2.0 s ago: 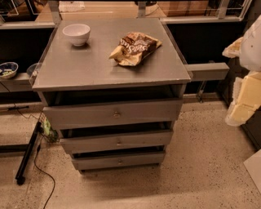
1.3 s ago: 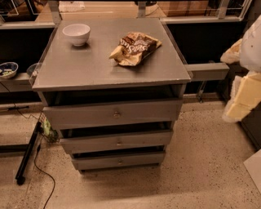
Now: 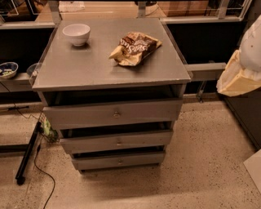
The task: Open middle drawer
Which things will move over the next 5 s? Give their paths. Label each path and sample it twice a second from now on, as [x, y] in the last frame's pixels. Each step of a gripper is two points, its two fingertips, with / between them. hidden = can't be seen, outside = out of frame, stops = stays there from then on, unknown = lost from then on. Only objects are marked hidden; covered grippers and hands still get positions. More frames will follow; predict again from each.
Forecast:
robot gripper: [218, 85]/[219, 91] [219, 78]/[220, 85] [216, 68]/[217, 74] [199, 81]/[200, 86] [189, 88]/[190, 93] [185, 89]/[185, 94] [180, 91]/[180, 95] [178, 99]/[178, 103] [174, 106]/[174, 109] [172, 112]/[172, 115] [170, 121]/[170, 124]

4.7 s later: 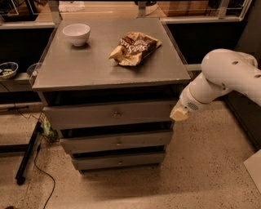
robot gripper: [171, 114]/[171, 117] [170, 124]/[170, 127] [169, 134]/[168, 137] [166, 136]/[166, 139] [164, 137]/[163, 140] [161, 136]/[160, 140] [161, 135]/[160, 142] [165, 127]/[159, 151] [165, 125]/[157, 153] [164, 125]/[156, 154] [164, 127]/[155, 155]

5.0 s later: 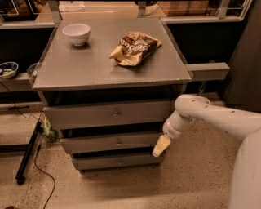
robot gripper: [164, 127]/[155, 155] [164, 128]/[156, 158] [165, 129]/[158, 160] [164, 129]/[157, 161] [160, 127]/[154, 159] [157, 125]/[150, 156] [155, 126]/[148, 155] [155, 127]/[146, 154] stops

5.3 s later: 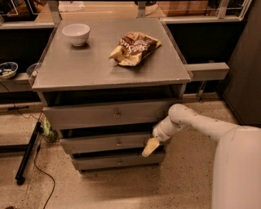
robot gripper: [153, 128]/[144, 155] [154, 129]/[147, 158] [155, 129]/[148, 158] [155, 130]/[149, 159] [155, 131]/[151, 161] [154, 132]/[153, 163] [154, 132]/[152, 164] [153, 132]/[150, 163] [153, 131]/[149, 162] [152, 129]/[147, 160] [152, 127]/[146, 158]

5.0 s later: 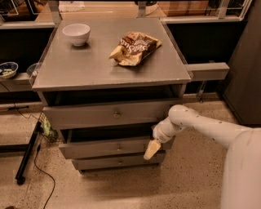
robot gripper: [152, 127]/[146, 158] [150, 129]/[145, 157] [149, 131]/[144, 156] [148, 134]/[145, 151] [147, 137]/[146, 147] [147, 137]/[146, 147] [147, 137]/[146, 147] [147, 140]/[147, 147] [147, 142]/[147, 147] [148, 143]/[148, 147] [149, 149]/[149, 153]

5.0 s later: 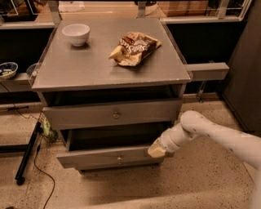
robot gripper: [149, 149]/[149, 153] [151, 158]/[152, 162] [151, 158]/[152, 162] [154, 151]/[153, 171] [157, 144]/[154, 179] [158, 143]/[153, 177] [156, 142]/[150, 173] [157, 142]/[151, 174] [158, 141]/[151, 174] [158, 139]/[150, 173] [154, 136]/[145, 167]

